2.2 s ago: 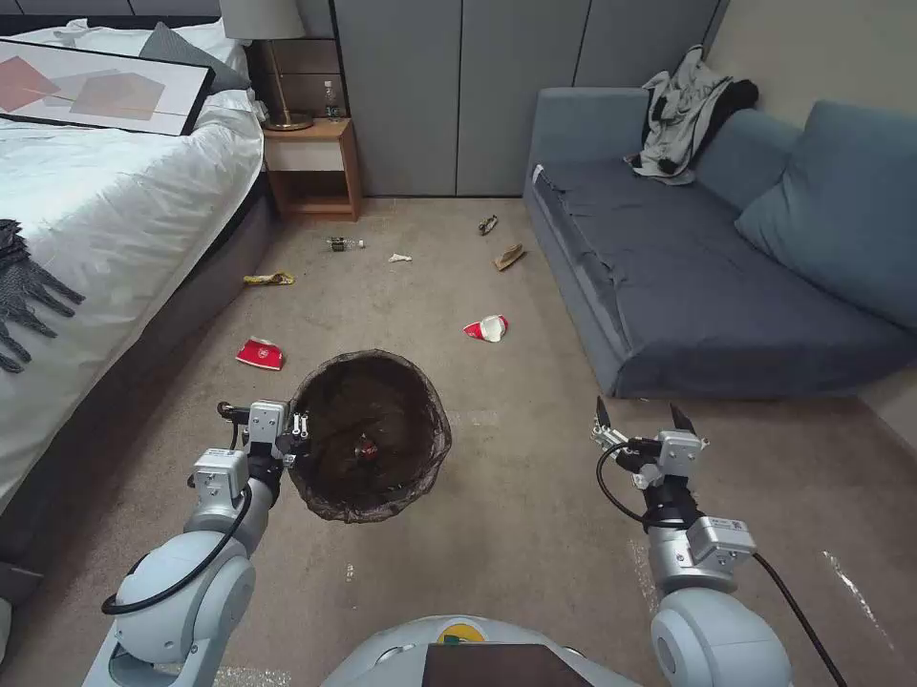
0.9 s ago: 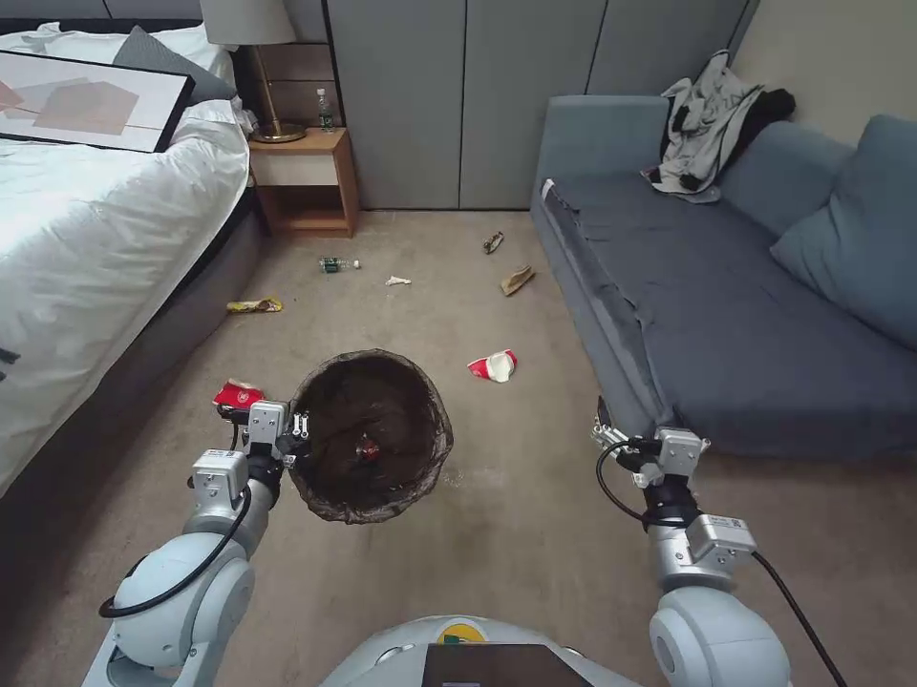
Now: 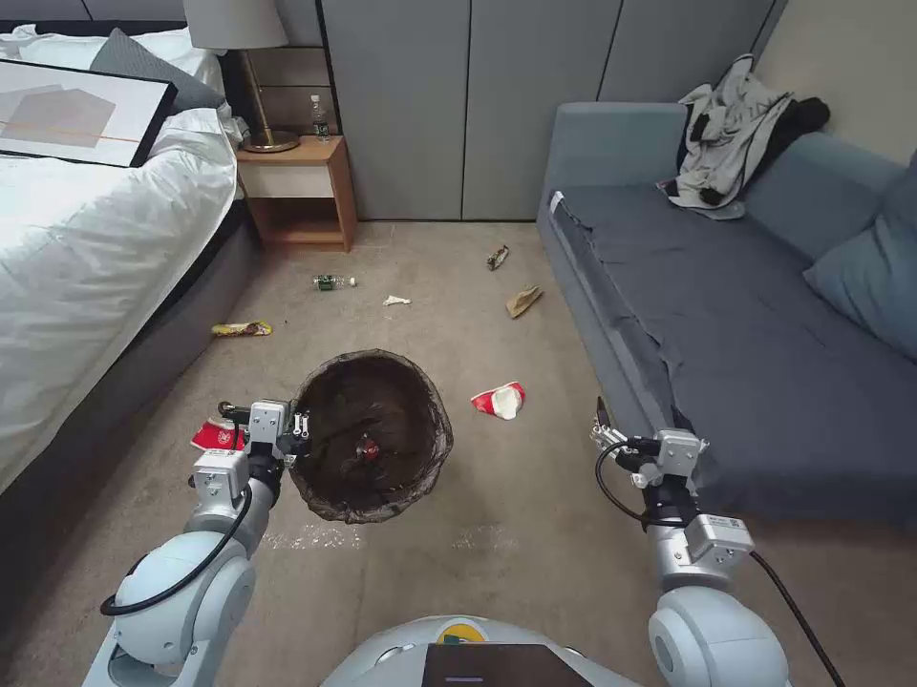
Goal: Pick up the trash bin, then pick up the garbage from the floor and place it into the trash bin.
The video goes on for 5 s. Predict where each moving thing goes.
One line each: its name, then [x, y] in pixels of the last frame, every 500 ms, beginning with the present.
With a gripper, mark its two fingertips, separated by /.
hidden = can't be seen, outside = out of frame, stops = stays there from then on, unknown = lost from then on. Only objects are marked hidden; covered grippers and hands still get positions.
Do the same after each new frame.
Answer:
crushed red and white paper cup: [500, 401] [503, 424] [506, 449] [509, 475] [512, 491] stops
brown paper bag: [524, 302] [527, 315] [530, 329] [534, 344] [536, 352] stops
robot's right gripper: [670, 408]/[600, 400] [670, 408]/[601, 399] [670, 408]/[600, 399] [668, 409]/[598, 401] [662, 410]/[595, 402] [618, 418]/[561, 416] [575, 448]/[528, 444] [556, 471]/[514, 459] [546, 479]/[505, 467] [546, 484]/[505, 472] [542, 486]/[502, 473]

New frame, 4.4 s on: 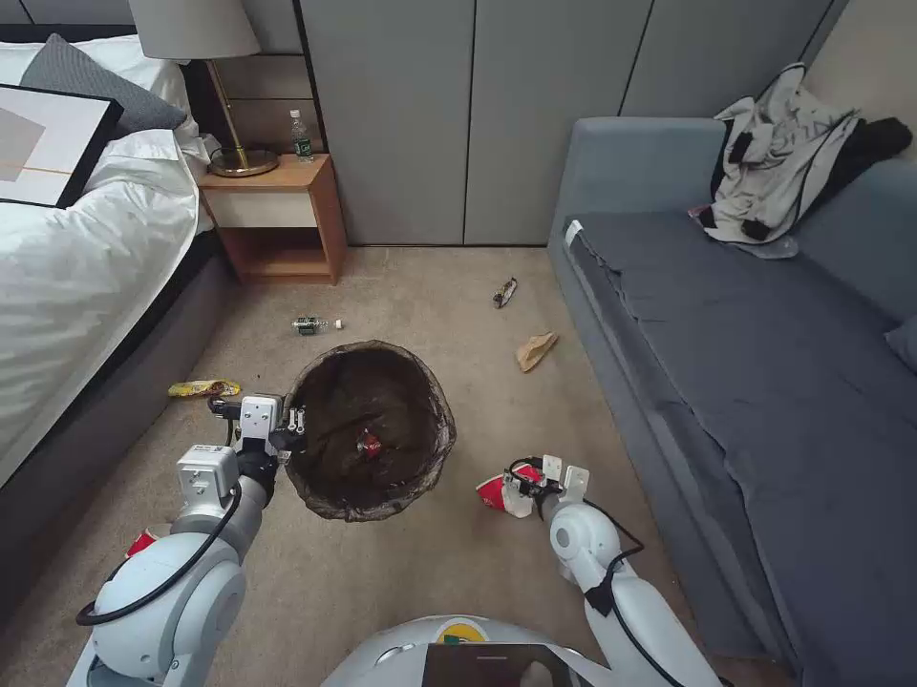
crushed red and white paper cup: [512, 491] [512, 491] [512, 491] [512, 491] [512, 491] [513, 490] [515, 490] [520, 444] [525, 386] [485, 362] [433, 345]
robot's right gripper: [546, 484]/[505, 472] [544, 485]/[503, 473] [541, 491]/[500, 478] [541, 497]/[501, 482] [533, 492]/[506, 482] [521, 488]/[516, 487] [521, 488]/[521, 488] [536, 452]/[536, 452] [539, 393]/[539, 393] [539, 322]/[538, 322] [475, 315]/[475, 316]

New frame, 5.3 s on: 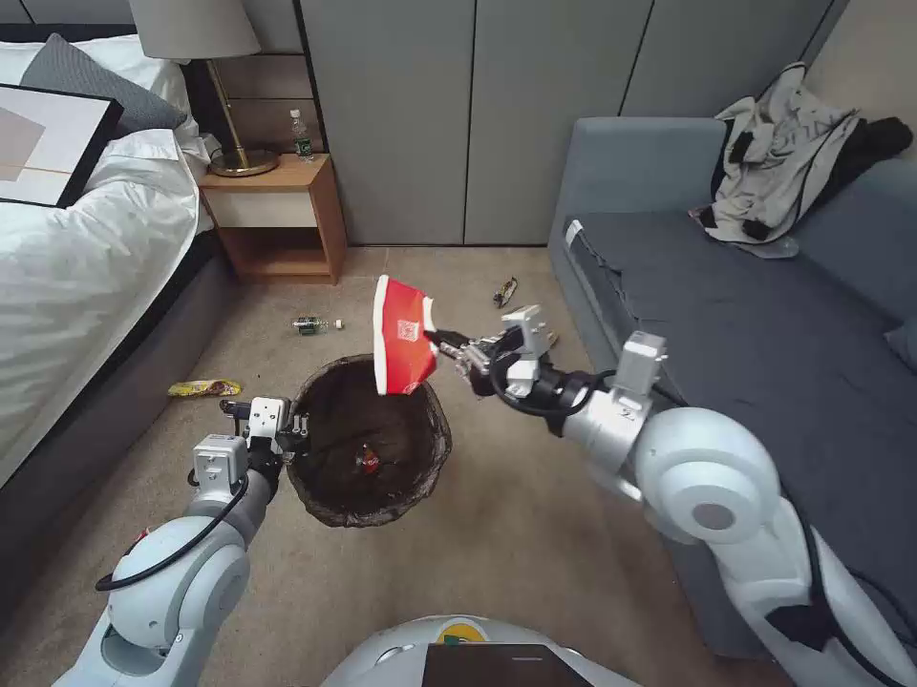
crushed red and white paper cup: [403, 335] [383, 379] [363, 423] [347, 458] stops
brown paper bag: [536, 352] [536, 352] [536, 352] [536, 352] hidden [536, 352] [536, 352] [536, 352] [536, 355] [536, 359] [539, 374]
robot's right gripper: [431, 339]/[431, 339] [399, 376]/[398, 376] [394, 383]/[377, 394] [412, 358]/[366, 387] [497, 285]/[442, 311] [580, 299]/[520, 313] [645, 343]/[577, 344] [646, 377]/[579, 379] [647, 381]/[579, 380] [640, 383]/[573, 384] [634, 383]/[568, 384]

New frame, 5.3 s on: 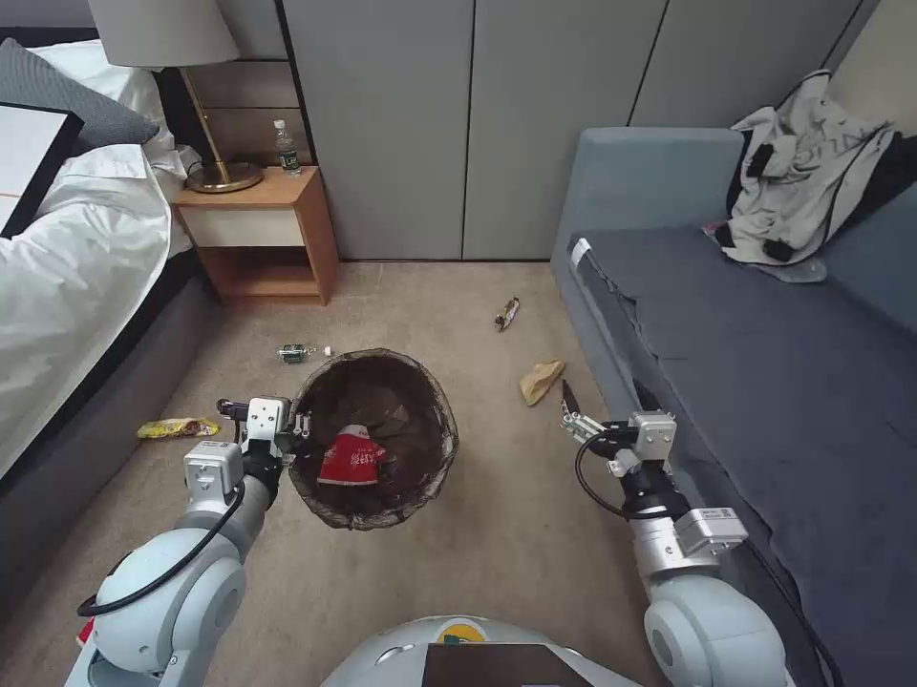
brown paper bag: [540, 382] [548, 406] [552, 432] [559, 457] stops
robot's right gripper: [632, 382]/[566, 384] [629, 383]/[563, 384] [628, 383]/[563, 384] [628, 385]/[563, 385] [621, 396]/[559, 393] [582, 417]/[532, 410] [576, 452]/[530, 438] [577, 459]/[532, 442] [569, 452]/[528, 436] [574, 442]/[534, 426] [585, 444]/[544, 426]

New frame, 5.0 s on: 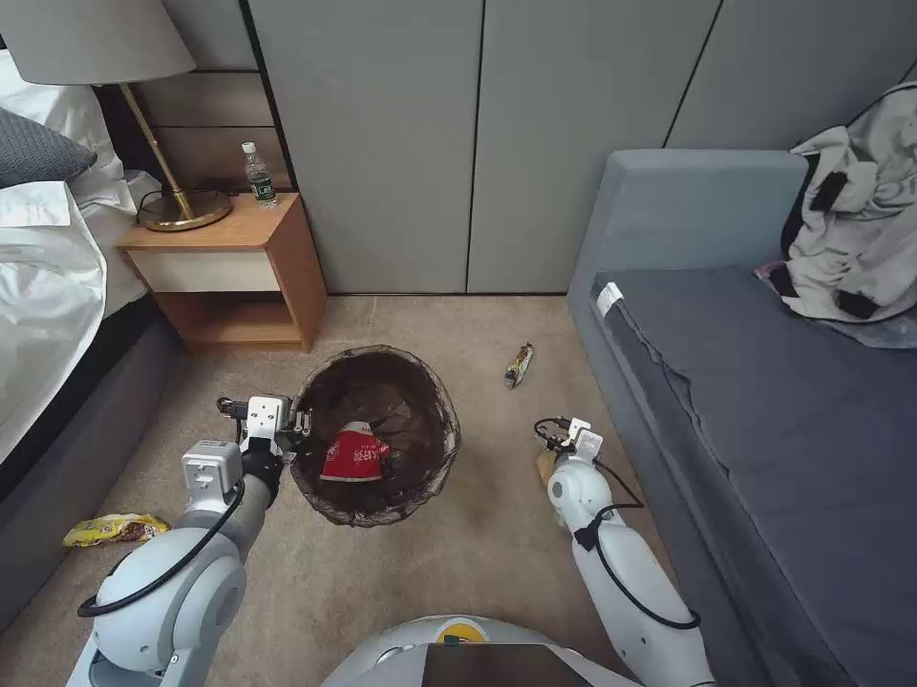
brown paper bag: [560, 462] [560, 462] [566, 465] [570, 467] hidden hidden hidden [581, 461] [590, 439] [576, 357] [519, 304]
robot's right gripper: [585, 444]/[544, 426] [580, 455]/[541, 436] [584, 460]/[545, 440] [587, 453]/[548, 433] [591, 455]/[551, 436] [595, 465]/[556, 445] [592, 471]/[566, 458] [586, 466]/[581, 463] [596, 436]/[595, 436] [589, 349]/[589, 349] [525, 293]/[525, 293]

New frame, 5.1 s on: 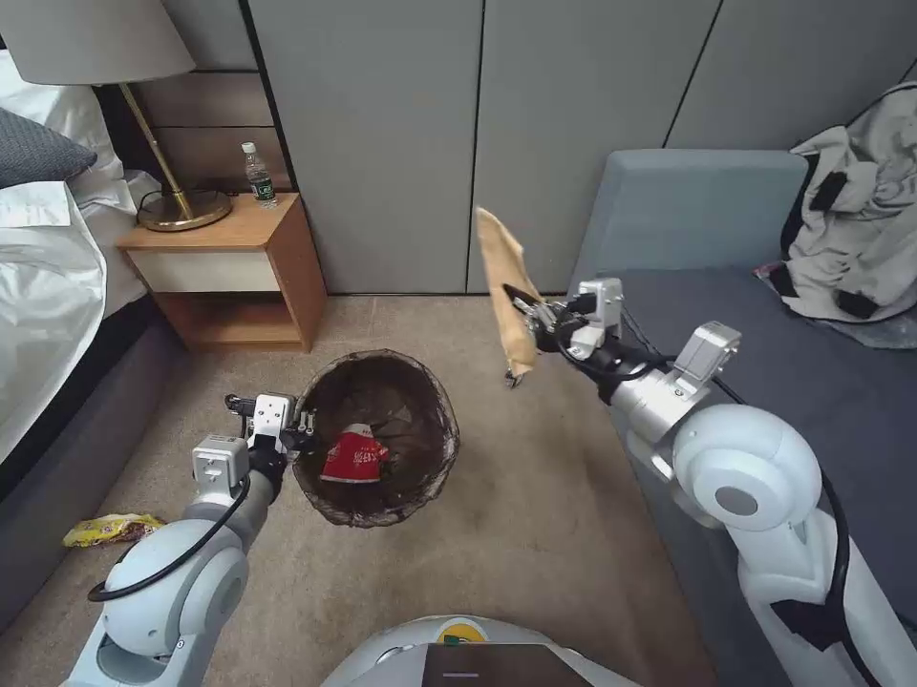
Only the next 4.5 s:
brown paper bag: [507, 293] [462, 322] [417, 350] [379, 387] [371, 464] [371, 468] [368, 467] stops
robot's right gripper: [510, 289]/[510, 289] [438, 302]/[438, 302] [400, 331]/[400, 331] [382, 370]/[381, 370] [388, 371]/[358, 387] [420, 353]/[367, 380] [512, 294]/[456, 311] [615, 325]/[553, 326] [656, 360]/[589, 357] [653, 371]/[587, 367]

